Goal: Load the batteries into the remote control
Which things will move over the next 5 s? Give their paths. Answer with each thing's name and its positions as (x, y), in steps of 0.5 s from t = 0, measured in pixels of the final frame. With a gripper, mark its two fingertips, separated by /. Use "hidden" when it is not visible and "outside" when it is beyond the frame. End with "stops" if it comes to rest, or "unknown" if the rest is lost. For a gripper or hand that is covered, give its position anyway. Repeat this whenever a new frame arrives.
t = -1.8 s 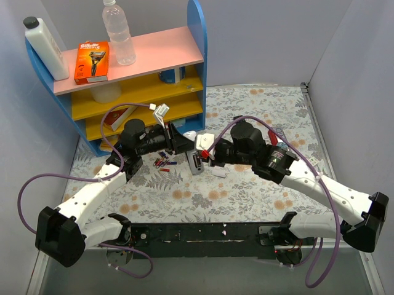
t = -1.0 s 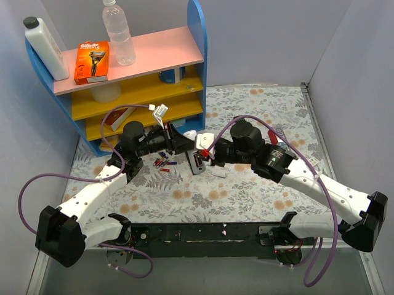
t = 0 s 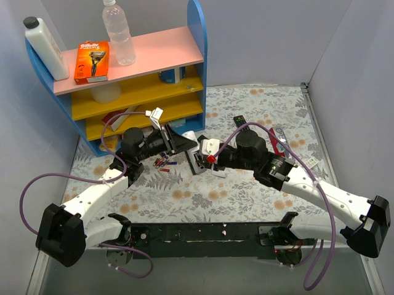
white remote control: (195, 152) (194, 154) (193, 153) (193, 151) (193, 149) (193, 149) (193, 150) (192, 151) (190, 155) (188, 158) (188, 161)
small dark battery: (199, 160) (198, 161) (198, 160) (198, 158) (198, 157) (198, 157) (198, 158) (197, 158) (194, 162) (193, 165) (192, 168)
robot's left gripper: (196, 143)/(197, 143) (194, 145)/(196, 144) (194, 145)/(195, 144) (193, 141)/(195, 141) (193, 139)/(194, 139) (193, 139)/(194, 139) (193, 140)/(194, 140) (193, 142)/(194, 142) (190, 145)/(192, 144) (187, 151)/(189, 150) (187, 153)/(189, 152)
robot's right gripper: (196, 161)/(197, 152) (197, 166)/(200, 153) (195, 168)/(200, 154) (194, 161)/(201, 151) (195, 148)/(203, 141) (195, 148)/(202, 144) (195, 154)/(201, 149) (198, 157)/(203, 154) (202, 156)/(210, 151) (246, 155)/(255, 153) (260, 164)/(264, 163)

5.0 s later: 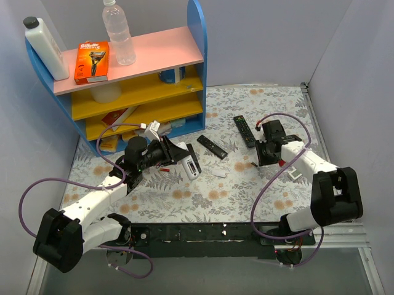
white remote control: (188, 161) (187, 162) (188, 161) (188, 161) (189, 161) (190, 161) (192, 159) (193, 156) stops
small dark battery: (192, 168) (191, 168) (192, 168) (192, 168) (193, 168) (195, 168) (196, 165) (197, 163) (198, 161) (198, 162) hidden
small dark battery: (254, 165) (254, 165) hidden hidden hidden (244, 166) hidden hidden hidden hidden hidden
robot's left gripper: (187, 153)/(189, 152) (186, 154)/(189, 153) (187, 154)/(189, 153) (187, 154)/(190, 153) (188, 154)/(190, 153) (189, 153)/(191, 152) (192, 152)/(193, 151) (193, 148)/(194, 148) (193, 147)/(195, 146) (194, 148)/(195, 147) (193, 150)/(194, 149)
robot's right gripper: (260, 164)/(264, 164) (257, 170)/(261, 169) (254, 169)/(258, 168) (250, 169)/(254, 168) (249, 168)/(253, 167) (246, 168)/(246, 168) (208, 160)/(208, 160) (205, 170)/(205, 170) (202, 168)/(202, 168) (201, 168)/(201, 168) (199, 170)/(202, 167)

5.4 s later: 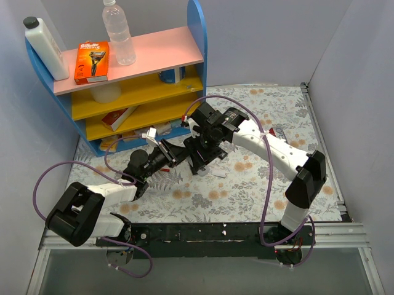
white remote control: (195, 158) (195, 158) (196, 158) (197, 157) (197, 158) (196, 157) (193, 157) (190, 159) (183, 164) (179, 168) (178, 169)
robot's left gripper: (192, 151)/(193, 149) (194, 152)/(195, 150) (196, 150)/(197, 148) (197, 150)/(197, 148) (197, 150)/(197, 148) (195, 150)/(196, 148) (192, 150)/(193, 148) (189, 150)/(190, 149) (180, 159)/(182, 157) (175, 161)/(178, 159) (174, 161)/(177, 160)
robot's right gripper: (195, 170)/(204, 164) (206, 167)/(209, 155) (207, 169)/(206, 161) (203, 171)/(202, 165) (203, 170)/(202, 166) (200, 168)/(200, 166) (197, 168)/(197, 168) (195, 177)/(196, 164) (214, 173)/(220, 159) (222, 180)/(229, 169) (222, 180)/(227, 173)

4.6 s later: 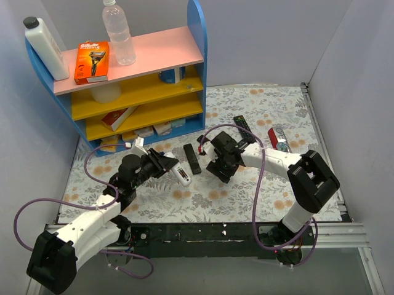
white remote control: (178, 169) (178, 169) (179, 168) (180, 165) (180, 165) (179, 165) (180, 166) (182, 166) (184, 162) (185, 158) (186, 155)
small dark battery: (183, 174) (183, 174) (184, 173) (185, 170) (185, 170) (185, 170) (186, 170) (188, 170) (190, 167) hidden hidden
small dark battery: (181, 175) (181, 175) (182, 174) (183, 171) (183, 171) (183, 171) (184, 172) (186, 171) (188, 168) hidden hidden
robot's left gripper: (175, 161)/(177, 160) (174, 162)/(177, 160) (176, 160)/(178, 159) (177, 157)/(179, 155) (176, 157)/(178, 155) (176, 157)/(178, 156) (177, 158)/(179, 157) (179, 158)/(181, 156) (181, 154)/(182, 152) (182, 149)/(183, 148) (182, 145)/(184, 144)
robot's right gripper: (222, 181)/(229, 170) (222, 180)/(226, 173) (222, 177)/(223, 176) (218, 178)/(224, 170) (213, 177)/(221, 169) (213, 173)/(219, 168) (216, 173)/(220, 170) (203, 158)/(206, 155) (197, 167)/(200, 163) (193, 166)/(196, 163) (193, 162)/(197, 159)

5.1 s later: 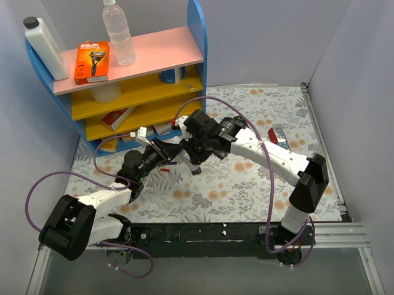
robot's right gripper: (193, 162)/(197, 158) (193, 161)/(197, 157) (193, 161)/(196, 157) (192, 161)/(196, 158) (191, 162)/(195, 158) (189, 164)/(196, 156) (191, 154)/(204, 147) (194, 159)/(203, 155) (193, 159)/(197, 156) (194, 160)/(196, 158) (190, 154)/(193, 152)

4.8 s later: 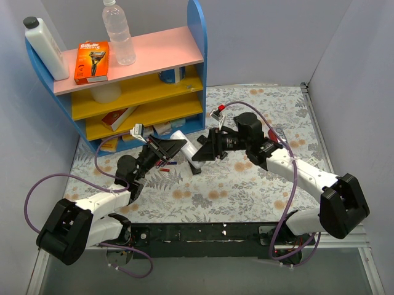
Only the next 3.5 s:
white remote control: (187, 149) (190, 152) (202, 156) (219, 159) (236, 163) (244, 165) stops
robot's left gripper: (186, 140)/(186, 140) (187, 142)/(187, 141) (176, 139)/(185, 134) (137, 140)/(155, 129) (106, 137)/(126, 123) (84, 129)/(106, 112) (63, 126)/(85, 109) (70, 117)/(94, 100)
robot's right gripper: (192, 157)/(195, 155) (191, 154)/(192, 153) (209, 156)/(211, 155) (251, 164)/(254, 162) (240, 172)/(251, 167) (246, 131)/(268, 128) (287, 115)/(314, 118) (291, 118)/(318, 123)

